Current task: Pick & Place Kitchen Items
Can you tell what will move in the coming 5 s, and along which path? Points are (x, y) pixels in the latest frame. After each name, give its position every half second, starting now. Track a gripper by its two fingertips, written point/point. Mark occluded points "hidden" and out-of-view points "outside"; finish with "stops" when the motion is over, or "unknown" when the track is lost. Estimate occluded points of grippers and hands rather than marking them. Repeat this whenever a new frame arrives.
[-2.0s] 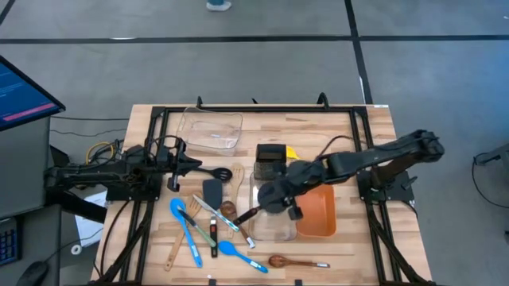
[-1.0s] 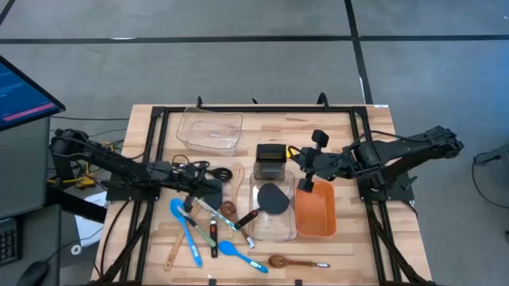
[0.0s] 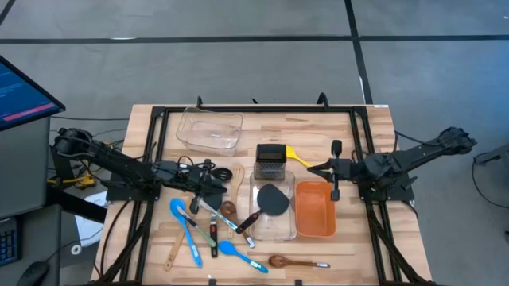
robot's left gripper: (227, 191)/(227, 191) (238, 198)/(238, 198) (251, 208)/(251, 208) (252, 210)/(252, 210) (246, 213)/(246, 214) (239, 223)/(239, 224) (242, 222)/(242, 222) (243, 227)/(243, 228) (245, 225)/(245, 226) (238, 232)/(238, 232) (241, 234)/(240, 234)

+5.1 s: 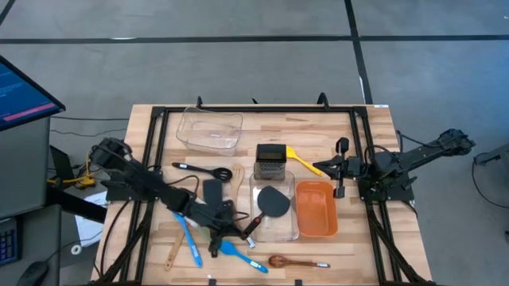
robot's left gripper: (243, 235)/(243, 235) (254, 242)/(253, 242) (255, 245)/(255, 245) (250, 254)/(250, 254) (243, 222)/(243, 222) (226, 188)/(226, 188) (215, 169)/(215, 170) (215, 167)/(215, 167) (214, 151)/(214, 151) (212, 137)/(212, 137) (213, 137)/(213, 137)
robot's right gripper: (313, 165)/(313, 165) (313, 165)/(313, 165) (313, 164)/(313, 164) (313, 165)/(313, 165) (313, 165)/(313, 165) (313, 161)/(313, 161) (313, 158)/(313, 158) (308, 150)/(308, 150) (308, 142)/(308, 142) (310, 140)/(310, 140) (310, 137)/(310, 137)

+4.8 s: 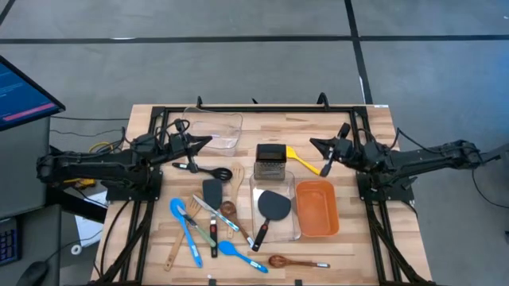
robot's right gripper: (310, 139)/(310, 139) (310, 136)/(310, 136) (312, 131)/(312, 131) (317, 114)/(317, 114) (307, 115)/(307, 115) (304, 102)/(304, 102) (301, 99)/(301, 99) (302, 103)/(302, 103) (302, 108)/(302, 108) (308, 124)/(308, 124) (296, 134)/(296, 134)

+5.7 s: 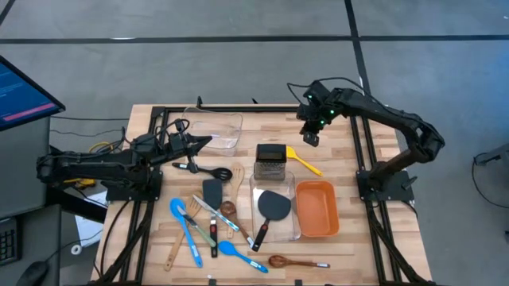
yellow spoon: (301, 160) (301, 160) (301, 160) (301, 160) (301, 160) (301, 160) (301, 160) (301, 159) (301, 161) (300, 148) (303, 126)
robot's right gripper: (300, 133)/(300, 133) (302, 142)/(302, 142) (300, 151)/(303, 142) (300, 158)/(303, 149) (299, 162)/(303, 154) (299, 168)/(302, 159) (301, 169)/(304, 161) (301, 165)/(302, 163) (301, 164)/(301, 163) (300, 151)/(301, 150) (308, 129)/(308, 128)

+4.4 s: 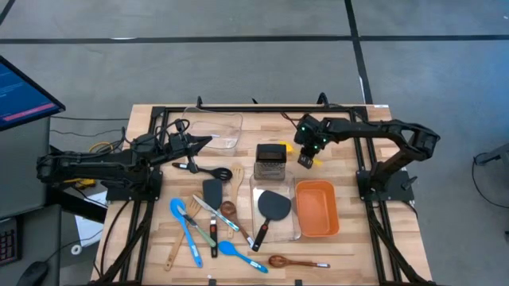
yellow spoon: (299, 153) (305, 131) (297, 108) (276, 105) (260, 109) (259, 112) (255, 110) (246, 103) (236, 97) (229, 104) (223, 115)
robot's left gripper: (213, 137)/(213, 138) (213, 137)/(213, 137) (214, 134)/(214, 135) (219, 119)/(223, 128) (237, 110)/(244, 121) (243, 106)/(249, 116) (244, 104)/(246, 108) (244, 102)/(244, 102) (229, 93)/(229, 93) (227, 88)/(227, 88) (226, 102)/(226, 102)
robot's right gripper: (300, 155)/(300, 154) (306, 135)/(306, 134) (304, 109)/(305, 108) (274, 101)/(275, 100) (260, 109)/(261, 108) (260, 111)/(260, 110) (260, 111)/(260, 110) (263, 107)/(263, 107) (292, 96)/(292, 95) (302, 115)/(302, 115) (300, 139)/(300, 139)

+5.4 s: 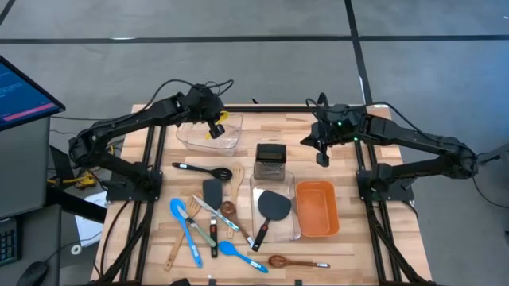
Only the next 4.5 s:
yellow spoon: (218, 123) (213, 129) (209, 134) stops
robot's left gripper: (222, 113)/(222, 113) (216, 119)/(216, 119) (217, 125)/(217, 125) (218, 123)/(220, 126) (219, 108)/(220, 111) (214, 124)/(214, 124) (212, 147)/(212, 147) (213, 153)/(213, 153) stops

